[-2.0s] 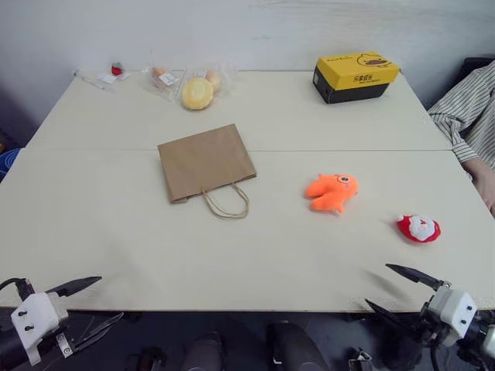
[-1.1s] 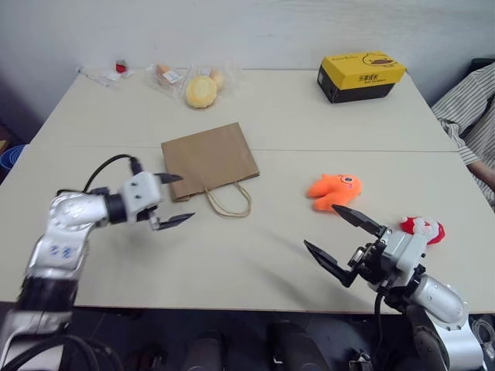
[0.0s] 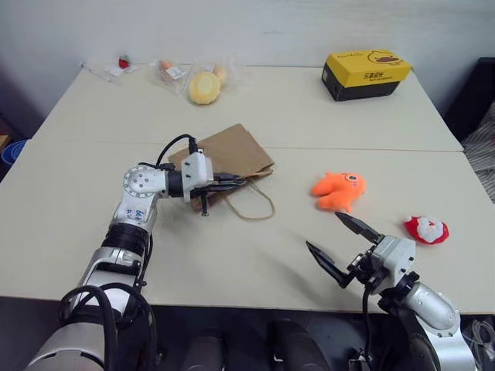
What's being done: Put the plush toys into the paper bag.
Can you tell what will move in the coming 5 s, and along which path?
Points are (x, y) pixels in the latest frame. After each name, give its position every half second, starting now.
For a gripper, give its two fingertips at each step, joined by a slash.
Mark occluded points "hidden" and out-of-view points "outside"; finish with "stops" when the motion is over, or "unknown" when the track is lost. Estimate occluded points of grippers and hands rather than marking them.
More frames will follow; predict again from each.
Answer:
brown paper bag: (221, 165) (247, 197) (249, 203) (242, 200) (243, 204) (248, 204) (244, 204) (243, 203) (239, 201) (238, 206) (247, 202)
orange plush toy: (336, 192) (336, 192) (336, 192) (336, 192) (336, 192) (336, 192) (336, 192) (332, 194) (321, 198) (314, 210) (364, 197)
left gripper: (244, 179)/(246, 182) (259, 185)/(259, 188) (271, 183)/(271, 186) (249, 142)/(250, 146) (258, 154)/(258, 157) (262, 170)/(263, 173) (264, 175)/(265, 178) (265, 173)/(265, 176) (263, 171)/(263, 174) (268, 171)/(268, 174) (270, 170)/(271, 173)
right gripper: (334, 212)/(306, 241) (270, 213)/(268, 216) (236, 210)/(234, 215) (242, 217)/(240, 220) (259, 207)/(249, 226) (377, 226)/(347, 251) (390, 211)/(364, 241) (352, 180)/(342, 208) (335, 190)/(332, 204) (327, 201)/(326, 213) (378, 187)/(377, 199)

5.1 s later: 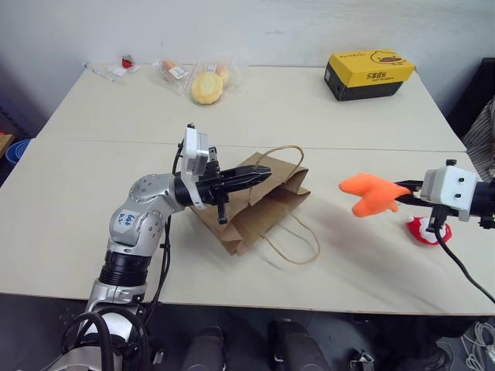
brown paper bag: (249, 202) (251, 201) (247, 201) (241, 201) (240, 203) (241, 203) (242, 204) (242, 205) (240, 204) (237, 204) (236, 204)
orange plush toy: (374, 194) (295, 213) (252, 209) (250, 211) (253, 214) (255, 216) stops
right gripper: (388, 184)/(387, 196) (309, 201)/(308, 213) (255, 199)/(254, 207) (260, 188)/(256, 212) (283, 183)/(274, 221) (350, 196)/(333, 229) (418, 209)/(392, 237) (434, 214)/(409, 237) (360, 203)/(344, 220) (286, 193)/(279, 204) (246, 186)/(241, 197)

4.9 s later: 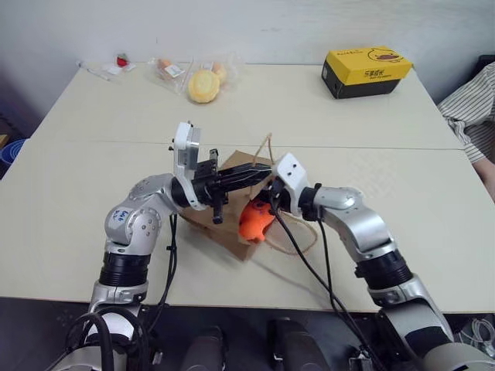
brown paper bag: (236, 203) (234, 206) (230, 206) (225, 204) (222, 202) (224, 202) (224, 202) (265, 180) stops
orange plush toy: (253, 220) (256, 221) (254, 220) (248, 218) (245, 216) (247, 215) (247, 212) (275, 182) (269, 188) (268, 192) (267, 192)
red and white Santa plush toy: hidden hidden hidden hidden (236, 195) (237, 194) (236, 192) (266, 171) (274, 171) stops
left gripper: (271, 166)/(272, 170) (269, 169)/(270, 172) (264, 164)/(265, 167) (257, 155)/(258, 159) (251, 148)/(252, 152) (243, 142)/(244, 146) (237, 141)/(237, 144) (241, 126)/(242, 130) (254, 146)/(255, 149) (240, 146)/(247, 161) (211, 163)/(225, 191)
right gripper: (241, 187)/(238, 196) (266, 179)/(253, 204) (281, 191)/(272, 211) (283, 208)/(280, 217) (283, 218)/(283, 221) (279, 217)/(279, 219) (280, 209)/(280, 212) (329, 135)/(328, 138) (312, 160)/(311, 163) (310, 164)/(306, 172) (326, 194)/(317, 216)

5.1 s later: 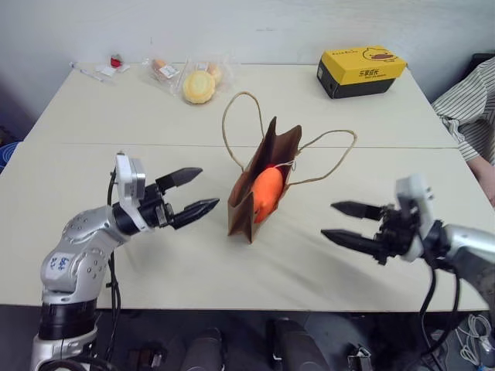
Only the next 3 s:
brown paper bag: (263, 184) (256, 182) (256, 185) (263, 192) (278, 215) (282, 237) (278, 240)
orange plush toy: (266, 192) (258, 188) (253, 187) (256, 192) hidden hidden (265, 237)
red and white Santa plush toy: (271, 172) hidden hidden hidden hidden hidden (298, 243)
left gripper: (203, 169)/(220, 199) (221, 183)/(243, 215) (231, 182)/(249, 206) (232, 183)/(239, 193) (238, 194)/(240, 197) (238, 211)/(244, 218) (210, 204)/(214, 240)
right gripper: (330, 205)/(320, 231) (271, 213)/(268, 222) (274, 216)/(273, 219) (306, 227)/(305, 230) (353, 240)/(352, 243) (371, 243)/(370, 246) (384, 226)/(372, 253)

